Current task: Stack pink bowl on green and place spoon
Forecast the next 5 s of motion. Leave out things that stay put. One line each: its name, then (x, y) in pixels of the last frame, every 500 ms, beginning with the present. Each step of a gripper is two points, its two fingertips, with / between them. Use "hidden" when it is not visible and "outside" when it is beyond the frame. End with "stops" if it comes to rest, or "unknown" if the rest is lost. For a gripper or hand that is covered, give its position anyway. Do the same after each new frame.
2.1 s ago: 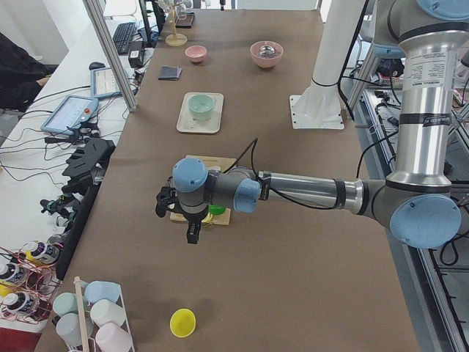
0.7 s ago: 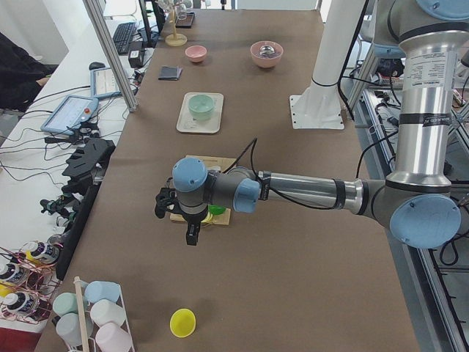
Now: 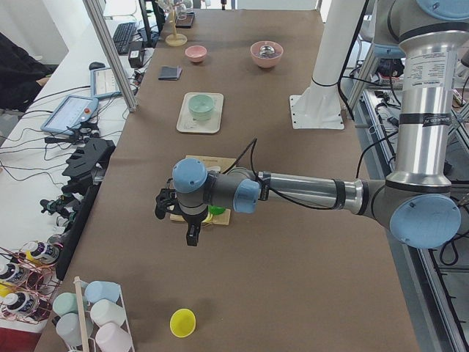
small pink bowl: (196, 54) (196, 54) (196, 54) (196, 54) (196, 54) (196, 54) (196, 54) (196, 54) (193, 51) (188, 48) (183, 44)
robot's left gripper: (195, 241)/(200, 216) (196, 242)/(200, 217) (192, 239)/(198, 214) (188, 233)/(195, 209) (180, 223)/(185, 199) (172, 217)/(175, 193) (168, 225)/(172, 201) (168, 227)/(171, 203) (167, 227)/(171, 203) (167, 222)/(170, 198) (173, 191)/(175, 171)
robot's right gripper: (224, 10)/(226, 4) (223, 9)/(225, 4) (222, 9)/(224, 3) (222, 9)/(223, 3) (213, 8)/(214, 3) (199, 20)/(201, 15) (197, 40)/(199, 34) (199, 47)/(201, 41) (200, 49)/(201, 47) (196, 47)/(196, 47) (187, 39)/(187, 39)

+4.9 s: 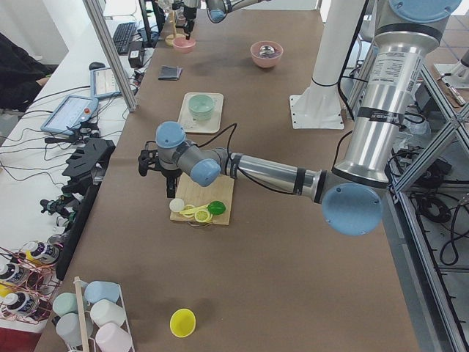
small pink bowl: (184, 45) (177, 41) (176, 42) (175, 43) (176, 46) (177, 48) (178, 50) (178, 50) (178, 49) (179, 56) (182, 72)
white spoon: hidden (206, 169) (206, 169) (206, 169) (206, 169) (206, 169) (206, 170) (205, 171) (201, 164) (196, 158) (191, 153)
robot's left gripper: (172, 195)/(174, 175) (184, 167)/(184, 151) (200, 163)/(200, 149) (199, 168)/(200, 154) (198, 173)/(201, 161) (199, 176)/(202, 165) (200, 177)/(201, 168) (199, 175)/(200, 170) (199, 169)/(199, 166) (188, 159)/(189, 156) (186, 156)/(186, 152)
robot's right gripper: (188, 40)/(188, 40) (183, 37)/(183, 37) (180, 36)/(180, 36) (180, 39)/(181, 39) (182, 43)/(182, 43) (183, 46)/(184, 46) (184, 46)/(184, 46) (184, 46)/(184, 46) (184, 45)/(184, 45) (181, 46)/(181, 46) (186, 66)/(186, 66)

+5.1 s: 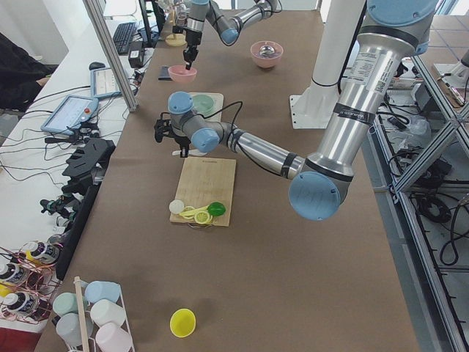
small pink bowl: (182, 74) (189, 84) (195, 93) (198, 96) (199, 97) (199, 98) stops
white spoon: (190, 153) (189, 153) (188, 154) (188, 155) (188, 155) (188, 155) (190, 139) (191, 121) (193, 104) (196, 95) (197, 99)
robot's left gripper: (186, 156)/(186, 152) (185, 156)/(185, 153) (185, 157)/(185, 154) (184, 158)/(185, 155) (184, 158)/(185, 155) (184, 158)/(185, 155) (184, 159)/(185, 156) (181, 140)/(182, 137) (188, 106)/(188, 103) (190, 98)/(191, 95) (192, 95)/(192, 92)
robot's right gripper: (187, 69)/(188, 69) (196, 83)/(196, 83) (200, 88)/(200, 88) (203, 91)/(203, 91) (203, 92)/(204, 92) (203, 93)/(204, 92) (201, 93)/(204, 90) (191, 80)/(196, 76) (186, 61)/(190, 58) (188, 47)/(191, 44) (188, 44)/(191, 41)

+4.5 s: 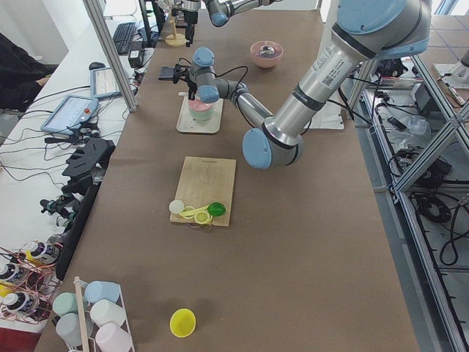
white spoon: (196, 95) (197, 99) (197, 103) hidden hidden hidden (196, 104) stops
robot's left gripper: (190, 98)/(191, 95) (192, 95)/(192, 92) (191, 96)/(193, 88) (191, 111)/(194, 95) (179, 143)/(184, 127) (165, 185)/(174, 168) (180, 227)/(185, 206) (190, 235)/(194, 211) (193, 246)/(197, 220) stops
robot's right gripper: (188, 47)/(191, 44) (188, 44)/(191, 41) (190, 41)/(192, 38) (188, 34)/(190, 29) (193, 17)/(193, 9) (207, 10)/(206, 3) (216, 10)/(216, 3) stops

